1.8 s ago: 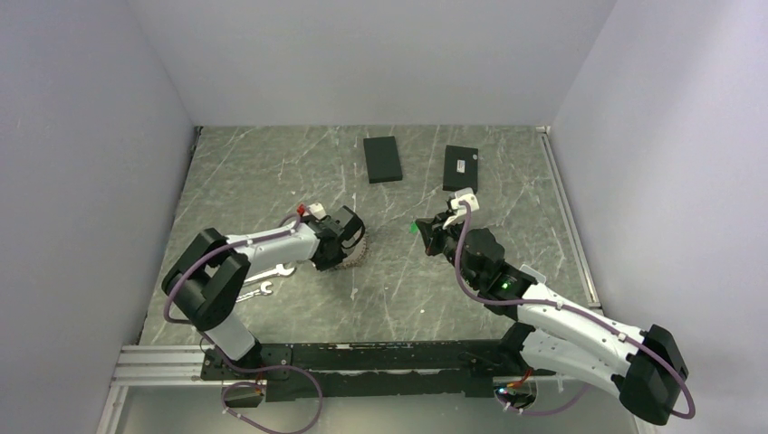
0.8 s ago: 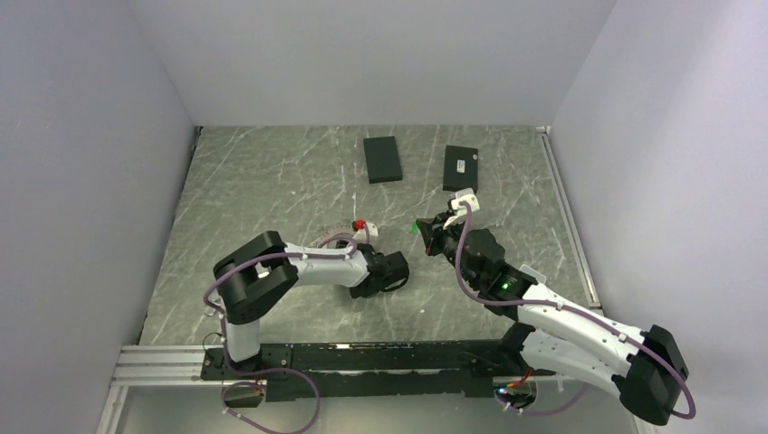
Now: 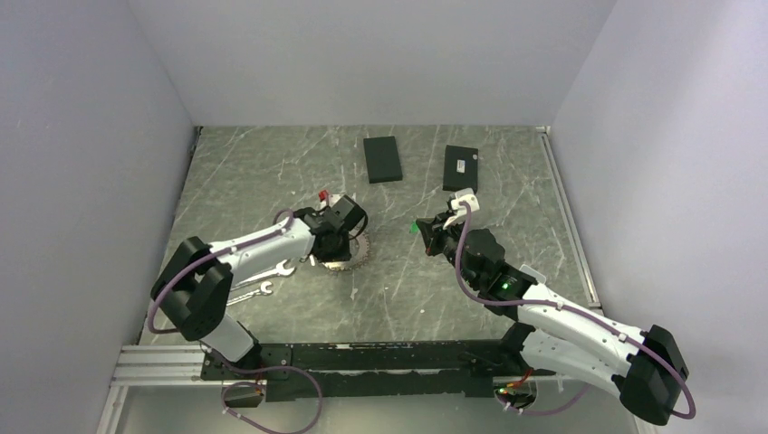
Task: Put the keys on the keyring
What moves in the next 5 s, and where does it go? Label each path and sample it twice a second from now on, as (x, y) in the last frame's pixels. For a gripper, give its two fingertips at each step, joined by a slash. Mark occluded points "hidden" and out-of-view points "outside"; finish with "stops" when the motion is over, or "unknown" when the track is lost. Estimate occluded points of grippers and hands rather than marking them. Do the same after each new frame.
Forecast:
metal disc with keyrings: (344, 247) (344, 247) (344, 247) (344, 247) (344, 247) (344, 247) (344, 247) (345, 247) (351, 248) (360, 257) (377, 276)
green-headed key: (414, 228) (414, 228) (414, 228) (414, 228) (414, 228) (414, 228) (414, 228) (414, 228) (399, 233) (375, 243) (374, 268)
robot's left gripper: (332, 259)/(342, 259) (335, 268)/(339, 267) (327, 266)/(336, 264) (322, 273)/(329, 271) (326, 277)/(331, 276) (325, 275)/(331, 273) (327, 271)/(332, 270) (329, 271)/(332, 271) (334, 266)/(334, 266) (352, 250)/(352, 250) (367, 267)/(367, 267)
robot's right gripper: (418, 219)/(418, 219) (418, 219)/(418, 219) (418, 220)/(418, 220) (418, 220)/(418, 220) (418, 220)/(418, 220) (418, 220)/(418, 220) (418, 220)/(418, 220) (417, 220)/(417, 220) (416, 221)/(416, 221) (376, 234)/(376, 234) (375, 262)/(375, 262)

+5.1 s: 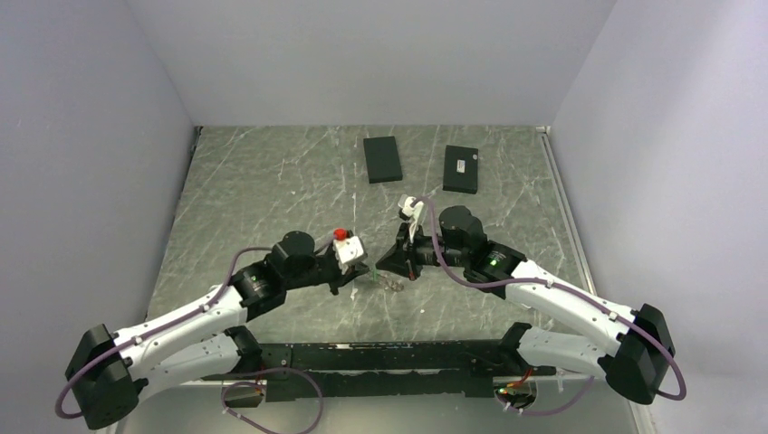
metal disc with keyrings: (379, 278) (372, 282) (367, 279) (362, 265) (357, 249) (357, 266) (356, 274) stops
green-headed key: (374, 271) hidden (400, 253) (404, 250) (414, 244) (433, 235) (438, 234) stops
robot's left gripper: (368, 269)/(368, 269) (374, 271)/(374, 271) (369, 267)/(369, 267) (360, 252)/(360, 252) (362, 239)/(362, 239) (382, 283)/(382, 283) (388, 275)/(387, 282) (381, 265)/(380, 276) (385, 268)/(384, 276) (383, 271)/(382, 280) (385, 276)/(384, 282)
robot's right gripper: (376, 265)/(376, 265) (381, 272)/(381, 272) (403, 246)/(403, 246) (407, 243)/(407, 243) (418, 235)/(418, 235) (441, 225)/(441, 225) stops

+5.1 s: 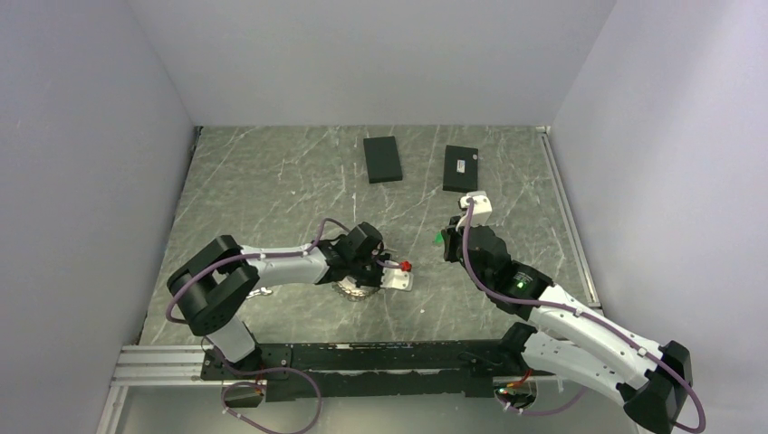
metal disc with keyrings: (356, 275) (358, 275) (359, 275) (360, 275) (361, 275) (361, 274) (361, 272) (362, 271) (363, 271) (373, 264) (398, 251)
robot's left gripper: (385, 277)/(385, 280) (387, 276)/(387, 279) (388, 277)/(388, 277) (387, 271)/(387, 280) (390, 269)/(391, 275) (390, 267)/(392, 274) (388, 264)/(389, 272) (388, 261)/(391, 270) (390, 266)/(391, 270) (391, 261)/(391, 261) (374, 234)/(374, 234)

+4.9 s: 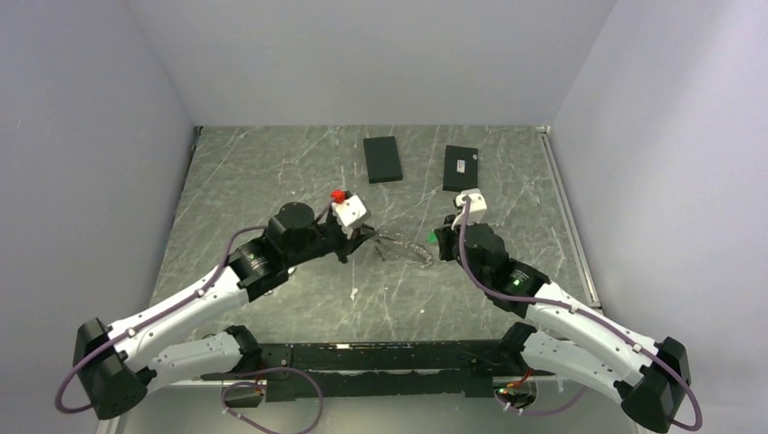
metal disc with keyrings: (402, 249) (368, 268) (364, 271) (357, 279) stops
green-headed key: (432, 239) (401, 244) (402, 246) (424, 239) (431, 237) (429, 240) stops
robot's left gripper: (375, 232)/(376, 233) (371, 254)/(371, 254) (377, 255)/(377, 255) (388, 269)/(389, 271) (385, 248)/(396, 278) (371, 239)/(387, 255) (374, 254)/(376, 276) (382, 250)/(378, 265) (385, 266)/(381, 276) stops
robot's right gripper: (437, 229)/(437, 229) (402, 234)/(402, 234) (402, 238)/(402, 238) (429, 230)/(429, 230) (436, 230)/(436, 230) (434, 232)/(434, 232) (434, 232)/(434, 232) (437, 235)/(437, 235) stops

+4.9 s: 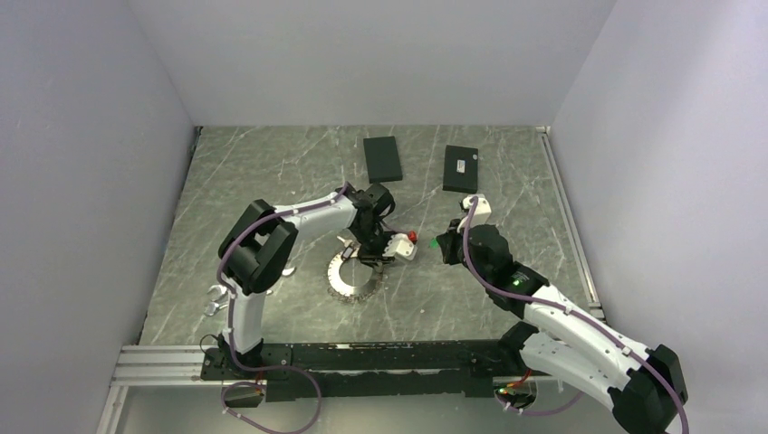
metal disc with keyrings: (355, 276) (355, 276) (359, 272) (364, 265) (367, 260) (362, 271) (348, 280) stops
green-headed key: (434, 243) (434, 243) (433, 245) (410, 247) hidden (390, 246) (427, 242) (443, 241) stops
robot's left gripper: (385, 265)/(382, 272) (383, 269)/(383, 269) (385, 258)/(385, 258) (377, 243)/(377, 243) (373, 237)/(373, 237) (365, 256)/(365, 256) (371, 264)/(371, 264) (377, 272)/(377, 273) (376, 266)/(379, 278) (370, 251)/(373, 261) (365, 258)/(375, 262)
robot's right gripper: (439, 236)/(439, 236) (438, 236)/(438, 236) (437, 237)/(437, 237) (415, 236)/(415, 236) (387, 245)/(387, 245) (392, 239)/(392, 239) (435, 233)/(435, 233) (451, 234)/(451, 234) stops

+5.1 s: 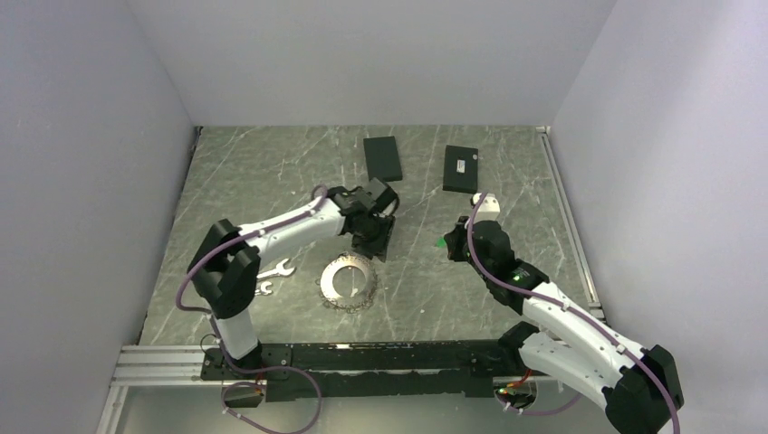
green-headed key: (442, 243) (443, 242) (442, 244) (441, 244) (432, 244) (425, 243) (427, 241) stops
robot's left gripper: (374, 259)/(385, 261) (367, 278)/(377, 278) (366, 275)/(374, 275) (373, 275)/(373, 275) (371, 271)/(371, 271) (361, 256)/(366, 256) (368, 260)/(372, 270) (376, 273)/(376, 279) (377, 271)/(377, 277) (376, 267)/(376, 268) (377, 263)/(377, 263)
robot's right gripper: (447, 235)/(447, 235) (449, 233)/(449, 233) (447, 237)/(447, 237) (446, 238)/(446, 238) (443, 238)/(443, 238) (429, 235)/(429, 235) (431, 234)/(431, 234) (435, 231)/(435, 231) stops

